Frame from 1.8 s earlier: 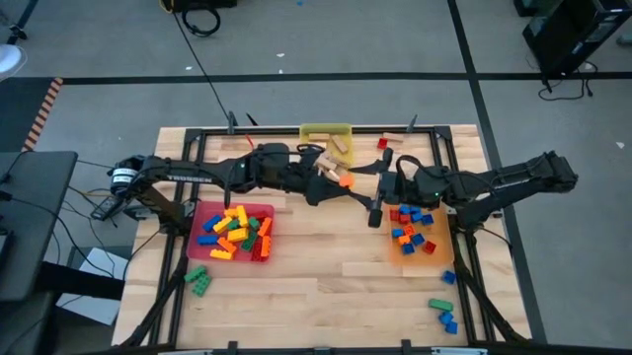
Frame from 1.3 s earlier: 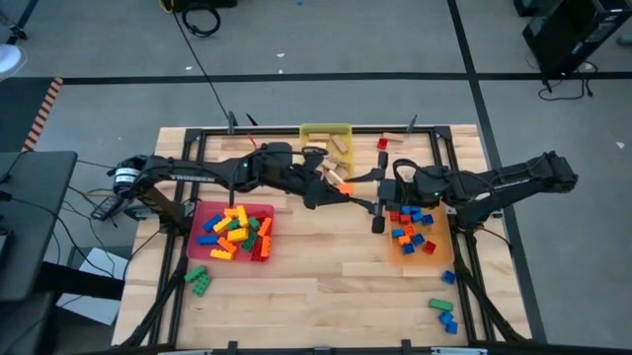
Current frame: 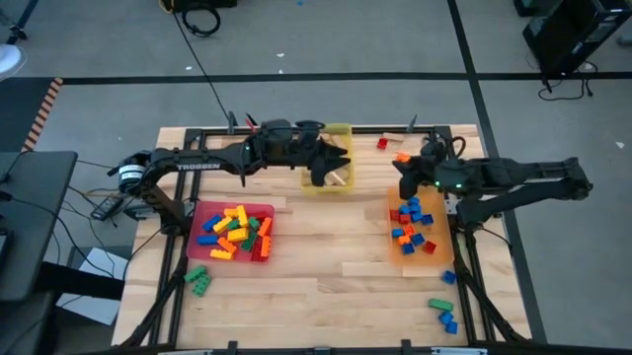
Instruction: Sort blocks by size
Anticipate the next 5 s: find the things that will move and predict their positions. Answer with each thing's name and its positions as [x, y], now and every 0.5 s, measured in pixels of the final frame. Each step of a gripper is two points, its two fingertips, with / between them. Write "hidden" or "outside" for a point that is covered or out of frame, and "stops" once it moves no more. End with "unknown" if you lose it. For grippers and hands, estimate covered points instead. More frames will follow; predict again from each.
small orange block: [403, 159] hidden hidden [397, 225] stops
robot's left gripper: [348, 152]/[350, 161] [345, 142]/[349, 151] [328, 140]/[332, 151] [302, 130]/[308, 141] [285, 136]/[292, 147] stops
robot's right gripper: [392, 163]/[397, 158] [401, 195]/[407, 192] [402, 213]/[410, 212] [396, 215]/[410, 211] [394, 195]/[407, 191] [382, 149]/[395, 147] [365, 128]/[379, 128] [375, 127]/[389, 129] [374, 144]/[390, 146] [376, 145]/[389, 147] [379, 149]/[386, 149]

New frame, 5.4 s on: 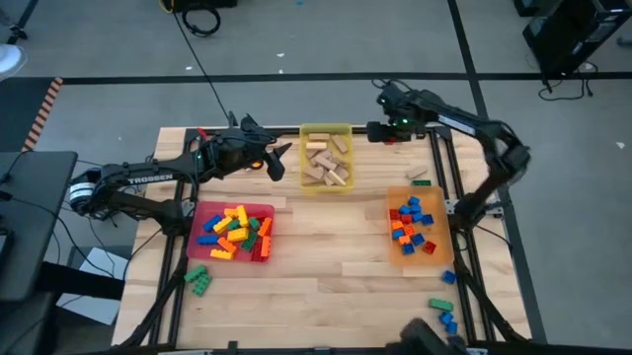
small red block: [389, 140] hidden hidden hidden [418, 214] [418, 214] [418, 214] [418, 214] [418, 214] hidden hidden
long green brick: [440, 305] [440, 305] [440, 305] [440, 305] [440, 305] hidden hidden hidden [426, 291] [379, 237] [338, 205]
robot's left gripper: [285, 132]/[292, 143] [286, 129]/[293, 139] [291, 135]/[297, 148] [290, 149]/[298, 161] [287, 171]/[295, 184] [291, 179]/[298, 192] [296, 183]/[303, 195] [296, 182]/[304, 195] [297, 181]/[304, 194] [297, 181]/[304, 193] [306, 199]/[310, 212]
robot's right gripper: [382, 143]/[390, 143] [402, 166]/[411, 165] [406, 207]/[415, 206] [406, 216]/[421, 212] [417, 257]/[427, 247] [434, 301]/[439, 287] [436, 315]/[439, 299] [432, 310]/[433, 302] [418, 292]/[421, 286] [374, 236]/[377, 231] [332, 202]/[334, 196]

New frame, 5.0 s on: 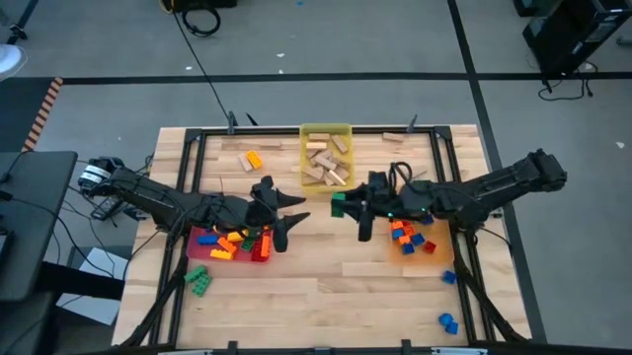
long green brick: [338, 205] [322, 207] [322, 209] [321, 208] [317, 205] [261, 191] hidden hidden hidden [221, 222] [221, 222]
robot's left gripper: [306, 199]/[310, 212] [318, 208]/[319, 219] [329, 210]/[329, 221] [329, 212]/[329, 217] [325, 208]/[325, 213] [270, 186]/[273, 191] [229, 209]/[234, 211] [225, 218]/[235, 221] [232, 223]/[241, 227] [227, 252]/[235, 258] [208, 274]/[217, 281]
robot's right gripper: [332, 202]/[334, 196] [316, 205]/[317, 199] [316, 206]/[317, 200] [316, 207]/[317, 201] [322, 197]/[324, 187] [332, 210]/[336, 201] [332, 218]/[336, 210] [332, 218]/[336, 210] [332, 219]/[336, 210] [334, 225]/[337, 216] [335, 227]/[338, 218]

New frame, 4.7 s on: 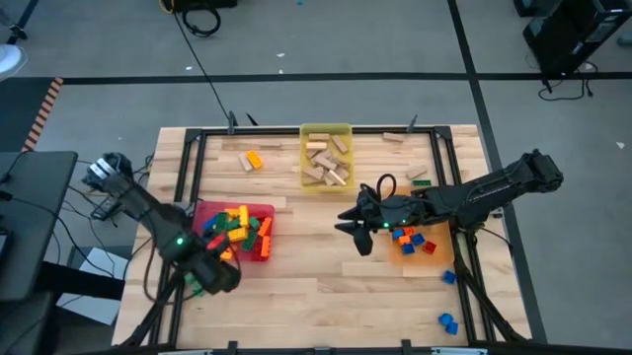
long green brick: [201, 285] hidden hidden hidden hidden hidden hidden hidden hidden hidden [231, 239]
robot's left gripper: [216, 266]/[225, 272] [202, 273]/[212, 279] [200, 278]/[215, 289] [203, 282]/[216, 293] [196, 288]/[210, 297] [198, 289]/[211, 296] [204, 294]/[211, 298] [220, 292]/[229, 296] [226, 236]/[234, 242] [237, 220]/[245, 227] [239, 218]/[250, 228]

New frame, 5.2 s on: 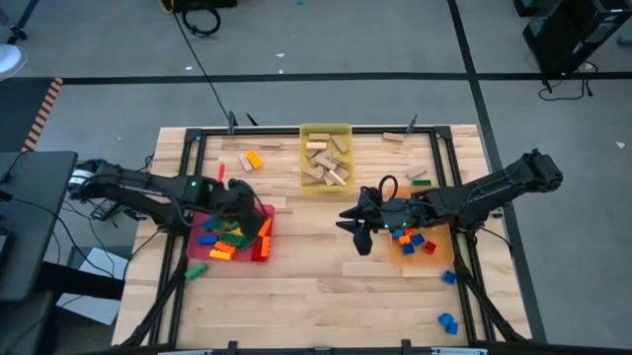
robot's left gripper: [246, 213]/[257, 222] [257, 192]/[270, 198] [240, 169]/[255, 166] [239, 170]/[254, 167] [240, 174]/[254, 170] [241, 170]/[254, 166] [240, 172]/[253, 168] [243, 172]/[252, 169] [246, 171]/[253, 169] [240, 175]/[247, 175] [278, 169]/[285, 170]
robot's right gripper: [336, 224]/[339, 215] [336, 223]/[339, 215] [336, 224]/[339, 216] [338, 226]/[340, 217] [338, 226]/[341, 218] [338, 226]/[341, 218] [338, 226]/[341, 218] [338, 226]/[341, 218] [339, 227]/[342, 218] [341, 237]/[343, 227] [342, 238]/[344, 229]

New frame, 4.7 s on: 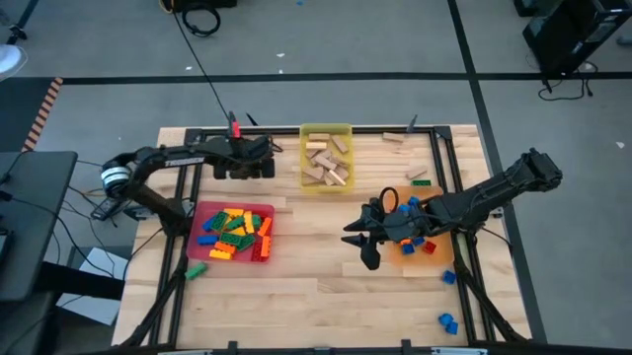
robot's left gripper: [246, 173]/[253, 173] [299, 160]/[305, 161] [315, 159]/[322, 162] [316, 154]/[323, 162] [316, 160]/[322, 170] [299, 202]/[304, 212] [305, 233]/[308, 242] [308, 230]/[312, 239] stops
robot's right gripper: [342, 239]/[344, 230] [341, 235]/[344, 226] [340, 230]/[344, 222] [340, 228]/[345, 221] [344, 233]/[348, 225] [380, 269]/[385, 258] [421, 290]/[431, 281] [437, 316]/[449, 308] [442, 324]/[451, 312] [445, 326]/[451, 314] [448, 325]/[451, 315]

